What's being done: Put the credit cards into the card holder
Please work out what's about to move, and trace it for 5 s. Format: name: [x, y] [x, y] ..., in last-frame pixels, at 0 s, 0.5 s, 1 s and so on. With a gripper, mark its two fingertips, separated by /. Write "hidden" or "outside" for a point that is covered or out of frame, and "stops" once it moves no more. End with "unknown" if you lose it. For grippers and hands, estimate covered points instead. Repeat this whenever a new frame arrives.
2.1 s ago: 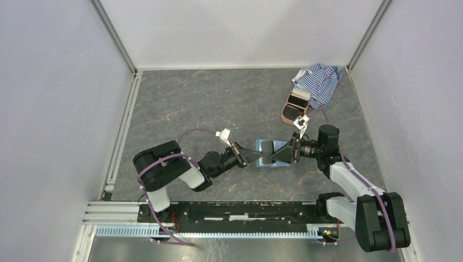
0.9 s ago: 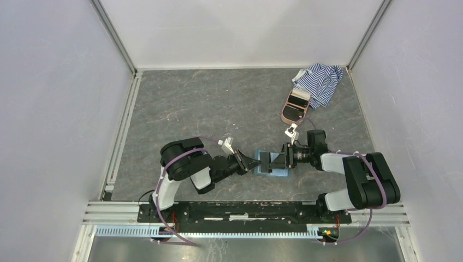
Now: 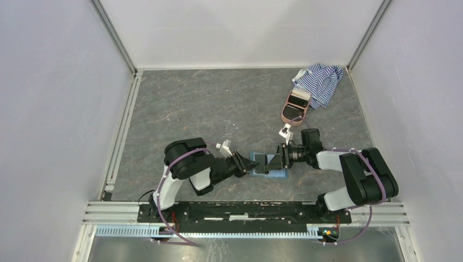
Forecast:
robot's left gripper: [258, 165]/[260, 163] [258, 165]/[260, 163] [257, 165]/[259, 163] [257, 165]/[259, 164] [252, 169]/[254, 167] [250, 171]/[250, 171] [250, 171]/[250, 171] [250, 172]/[250, 172] [252, 172]/[252, 171] [250, 173]/[252, 172] [241, 174]/[244, 172]
robot's right gripper: [264, 168]/[268, 167] [264, 168]/[267, 167] [265, 167]/[269, 166] [262, 170]/[265, 168] [263, 170]/[266, 169] [266, 169]/[267, 168] [267, 168]/[267, 168] [265, 170]/[265, 170] [263, 171]/[263, 171] [267, 163]/[267, 163] [277, 156]/[277, 156]

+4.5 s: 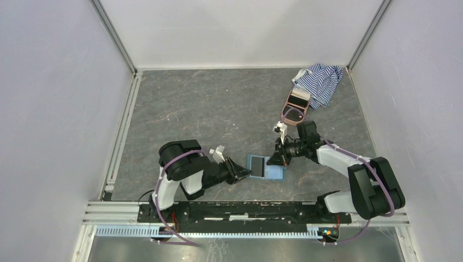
robot's left gripper: [250, 173]/[252, 172] [241, 174]/[244, 172] [240, 146]/[250, 146] [228, 145]/[243, 147] [231, 150]/[246, 153] stops
robot's right gripper: [267, 163]/[267, 163] [276, 157]/[277, 156] [290, 129]/[291, 126] [304, 89]/[307, 85] [303, 87]/[306, 84] [297, 89]/[300, 84] [298, 96]/[302, 89] [294, 103]/[298, 94] [295, 96]/[299, 88] [300, 90]/[302, 87] [300, 94]/[302, 90]

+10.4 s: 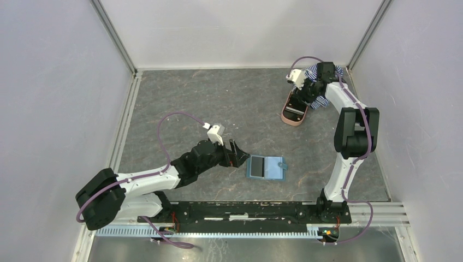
robot's right gripper: [301, 101]/[305, 94] [301, 94]/[305, 86] [301, 92]/[303, 88] [298, 92]/[301, 88] [298, 94]/[301, 90] [298, 93]/[301, 89] [297, 93]/[301, 88] [298, 92]/[301, 88] [299, 93]/[302, 88] [300, 99]/[304, 92] [299, 86]/[302, 81]

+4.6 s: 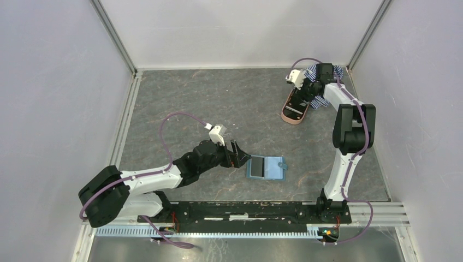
robot's right gripper: [300, 99]/[304, 92] [299, 85]/[302, 80] [297, 91]/[299, 88] [296, 91]/[296, 91] [300, 83]/[300, 83] [304, 80]/[304, 80] [299, 87]/[299, 87] [296, 92]/[296, 92] [295, 92]/[295, 92] [294, 90]/[294, 90] [295, 96]/[297, 93]

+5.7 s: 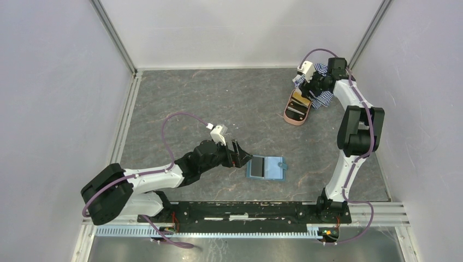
robot's right gripper: [303, 95]/[310, 85] [303, 101]/[310, 89] [304, 98]/[309, 90] [301, 99]/[307, 89] [302, 98]/[307, 90] [301, 95]/[308, 86] [302, 96]/[308, 89] [303, 96]/[305, 92] [303, 94]/[303, 94] stops

